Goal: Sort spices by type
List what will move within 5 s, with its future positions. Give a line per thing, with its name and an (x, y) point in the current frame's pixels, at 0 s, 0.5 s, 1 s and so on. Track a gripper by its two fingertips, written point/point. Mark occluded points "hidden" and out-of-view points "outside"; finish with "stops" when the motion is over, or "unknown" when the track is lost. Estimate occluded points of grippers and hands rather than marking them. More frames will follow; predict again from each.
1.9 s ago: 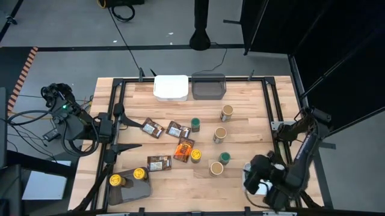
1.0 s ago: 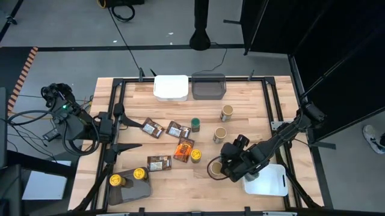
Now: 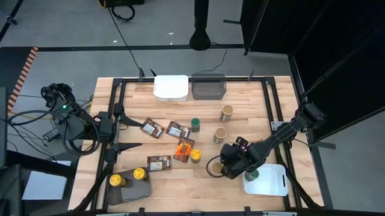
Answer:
green-lidded spice jar: hidden (248, 166) (261, 169) (270, 173) (267, 174) stops
robot's right gripper: (225, 160)/(228, 153) (234, 157)/(239, 149) (264, 161)/(270, 155) (269, 173)/(276, 167) (267, 174)/(274, 168) (264, 173)/(271, 168) (260, 178)/(270, 168) (237, 162)/(245, 151) (192, 128)/(197, 117) (190, 129)/(192, 117) (194, 126)/(196, 116)

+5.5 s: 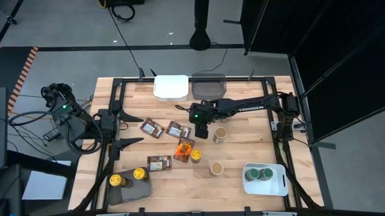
green-lidded spice jar: hidden (211, 125) (230, 150) (265, 176) (279, 178) (276, 174) (273, 173) (273, 173) hidden hidden (275, 173)
robot's left gripper: (144, 121)/(144, 138) (144, 121)/(144, 138) (144, 121)/(144, 138) (144, 121)/(144, 138) (144, 120)/(144, 137) (144, 118)/(144, 136) (144, 118)/(144, 136) (144, 118)/(144, 136) (144, 118)/(144, 136) (144, 119)/(144, 136) (174, 133)/(175, 149)
robot's right gripper: (196, 126)/(197, 119) (199, 122)/(200, 114) (229, 149)/(230, 140) (264, 174)/(269, 166) (282, 175)/(288, 168) (277, 166)/(283, 160) (273, 170)/(280, 164) (269, 172)/(280, 163) (257, 164)/(263, 155) (203, 156)/(205, 146) (224, 166)/(224, 158)

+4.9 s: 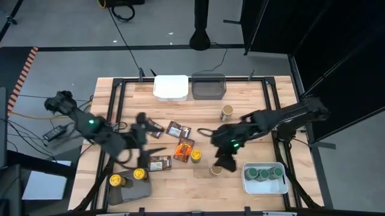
yellow-lidded spice jar: (196, 156) (196, 156) (196, 156) (196, 156) (197, 155) (197, 156) (197, 157) (183, 160) (168, 163) (153, 168) (137, 184)
robot's left gripper: (165, 130)/(166, 147) (195, 137)/(194, 151) (199, 150)/(195, 162) (201, 147)/(198, 158) (202, 146)/(198, 159) (201, 148)/(196, 160) (201, 151)/(197, 161) (199, 150)/(196, 159) (187, 151)/(185, 161) (148, 164)/(150, 175) (127, 183)/(131, 193)
robot's right gripper: (215, 167)/(215, 159) (243, 158)/(245, 150) (247, 165)/(248, 156) (246, 167)/(248, 158) (245, 166)/(247, 157) (245, 165)/(247, 156) (245, 165)/(246, 156) (245, 165)/(246, 155) (243, 163)/(245, 153) stops

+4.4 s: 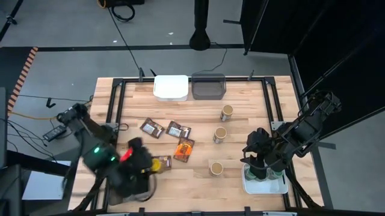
yellow-lidded spice jar: (156, 165) (141, 181) (131, 190) stops
robot's left gripper: (155, 159)/(156, 170) (130, 180)/(133, 191) (127, 182)/(131, 192) (129, 181)/(133, 189) (129, 182)/(134, 193) (129, 171)/(136, 186) (152, 123)/(160, 137) (153, 116)/(160, 128) (155, 120)/(162, 130) (157, 126)/(165, 135) (154, 129)/(162, 137)
robot's right gripper: (241, 161)/(243, 152) (241, 161)/(243, 151) (241, 161)/(243, 151) (241, 161)/(243, 151) (241, 161)/(243, 151) (240, 158)/(242, 149) (240, 151)/(243, 142) (242, 150)/(244, 140) stops

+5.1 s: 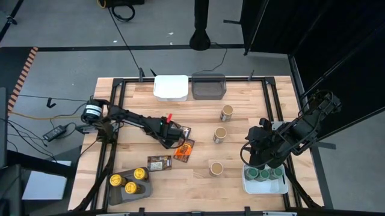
brown spice packet: hidden hidden (183, 93) (181, 91) (177, 89) stops
brown spice packet: (178, 130) (178, 130) (178, 130) (178, 130) (178, 130) (178, 130) (178, 130) (178, 130) (181, 129) (181, 118) (178, 101)
robot's left gripper: (155, 129)/(161, 136) (163, 130)/(164, 131) (176, 88)/(176, 88) (170, 82)/(172, 84) (174, 86)/(178, 92) (181, 110)/(181, 118) (179, 129)/(177, 138) (178, 127)/(176, 138) (178, 128)/(177, 135) (179, 128)/(179, 128) (187, 122)/(187, 122)

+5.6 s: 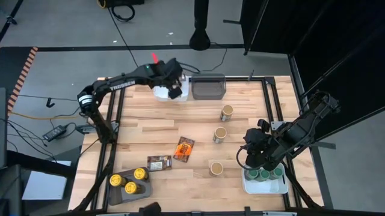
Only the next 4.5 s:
brown spice packet: (176, 81) (169, 89) (168, 91) (168, 91) (168, 91) (168, 91) (168, 91) hidden (168, 91) (168, 91)
orange and brown spice packet: (184, 149) (184, 149) (184, 149) (184, 149) (184, 149) (184, 149) (186, 143) (191, 126) (186, 89) (180, 76)
robot's left gripper: (173, 80)/(173, 80) (167, 79)/(168, 82) (174, 100)/(176, 106) (187, 135)/(185, 143) (190, 130)/(188, 140) (189, 136)/(186, 145) (186, 144)/(186, 144) (191, 133)/(191, 133) (177, 74)/(178, 74) (173, 69)/(173, 69)

